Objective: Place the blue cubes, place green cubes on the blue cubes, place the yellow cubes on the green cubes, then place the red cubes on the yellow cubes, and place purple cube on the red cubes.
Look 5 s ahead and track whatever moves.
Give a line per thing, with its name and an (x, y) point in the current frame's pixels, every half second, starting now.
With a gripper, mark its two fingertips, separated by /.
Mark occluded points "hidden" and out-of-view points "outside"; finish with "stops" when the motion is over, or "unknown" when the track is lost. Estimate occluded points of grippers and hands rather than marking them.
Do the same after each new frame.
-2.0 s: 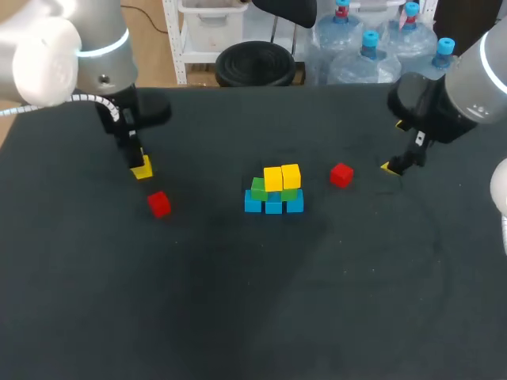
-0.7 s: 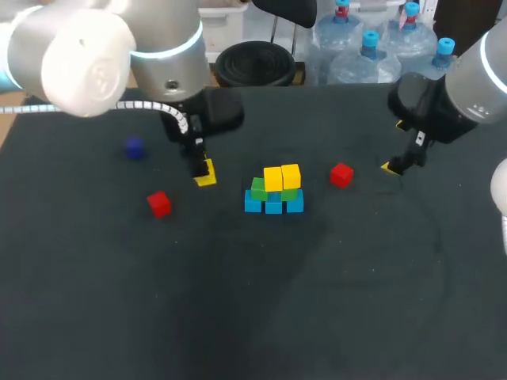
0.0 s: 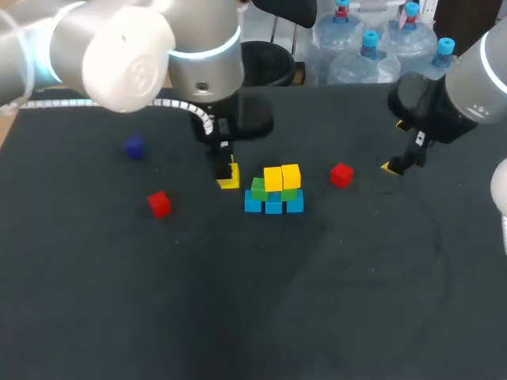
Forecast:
yellow cube: (230, 176) (242, 175) (244, 176) (249, 177) (251, 177) (252, 178) (253, 179) stops
robot's left gripper: (228, 167)/(227, 180) (240, 168)/(239, 180) (243, 168)/(242, 180) (247, 168)/(246, 180) (250, 168)/(249, 180) (252, 171)/(251, 182) (253, 173)/(252, 184) (253, 173)/(252, 185) (254, 173)/(254, 184) (254, 169)/(253, 190) (251, 162)/(250, 195)

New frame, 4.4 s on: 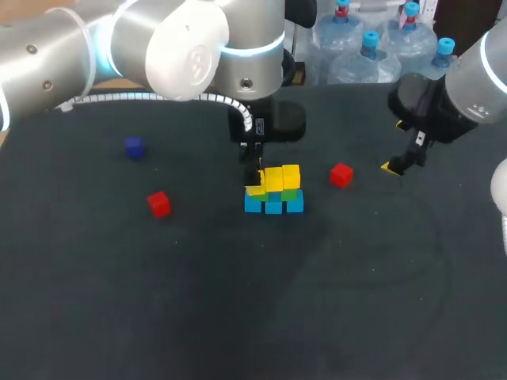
robot's left gripper: (255, 172)/(254, 188) (251, 162)/(250, 196) (253, 161)/(252, 195) (252, 162)/(251, 196) (253, 170)/(252, 186) (254, 171)/(253, 186) (255, 169)/(254, 188) (249, 149)/(249, 183) (210, 127)/(219, 163) (174, 145)/(188, 181) (152, 163)/(168, 198)

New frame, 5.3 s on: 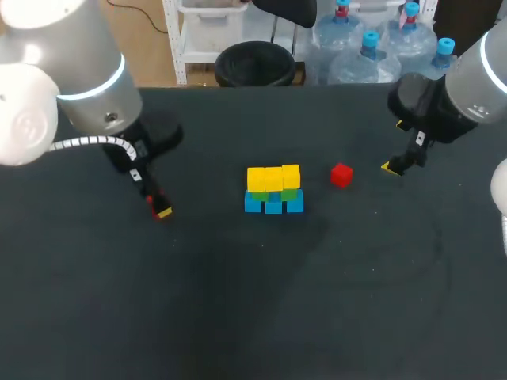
red cube: (159, 204) (159, 204) (159, 204) (162, 202) (165, 199) (185, 176) (207, 161) (233, 157) (238, 156) (238, 157) (248, 156)
robot's left gripper: (146, 179)/(164, 212) (149, 189)/(163, 215) (152, 192)/(165, 214) (155, 199)/(162, 211) (161, 190)/(165, 201) (185, 156)/(186, 170) (209, 149)/(209, 162) (235, 148)/(234, 161) (236, 144)/(236, 158) (237, 145)/(236, 159) (249, 143)/(248, 156)

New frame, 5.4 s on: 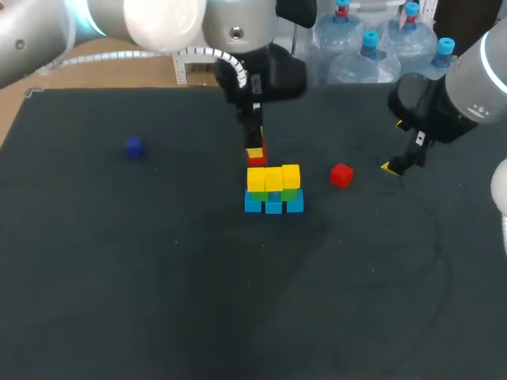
red cube: (257, 153) (266, 159) (266, 161) (265, 162) stops
robot's left gripper: (257, 141)/(256, 153) (266, 150)/(266, 161) (267, 151)/(266, 162) (265, 154)/(265, 165) (265, 155)/(265, 166) (265, 156)/(265, 168) (265, 157)/(265, 168) (267, 156)/(266, 170) (266, 149)/(265, 177) (263, 147)/(263, 153) (265, 148)/(263, 174)

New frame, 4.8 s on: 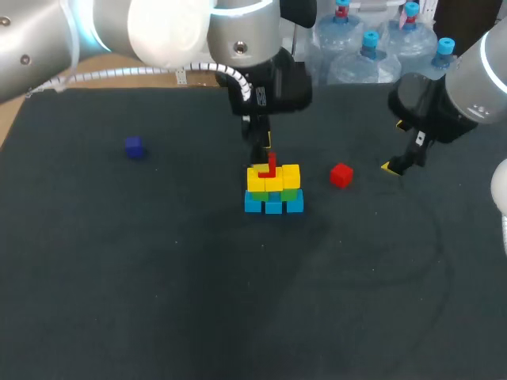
robot's left gripper: (264, 147)/(263, 167) (266, 153)/(265, 170) (266, 154)/(265, 166) (265, 155)/(264, 166) (265, 155)/(264, 166) (267, 146)/(264, 176) (253, 133)/(254, 167) (223, 132)/(230, 169) (224, 127)/(229, 170) (200, 114)/(217, 154) (154, 125)/(183, 161)

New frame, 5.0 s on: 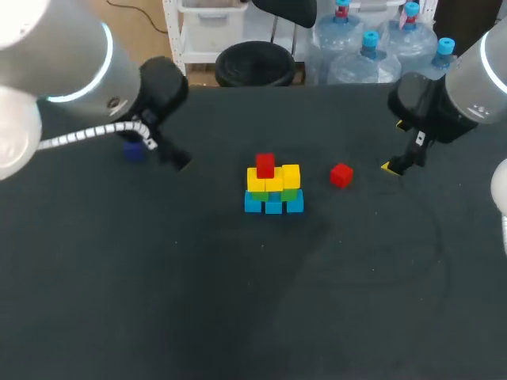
red cube: (341, 175) (341, 175) (341, 175) (341, 175) (341, 175) (341, 175) (341, 175) (341, 176) (340, 168) (339, 150) (340, 142)
robot's right gripper: (389, 168)/(402, 129) (389, 168)/(402, 129) (389, 168)/(402, 129) (369, 161)/(382, 124) (341, 161)/(356, 131) (338, 174)/(357, 149) (333, 183)/(351, 160) (337, 179)/(346, 167) (338, 175)/(342, 166) (341, 148)/(342, 138) (333, 142)/(333, 130)

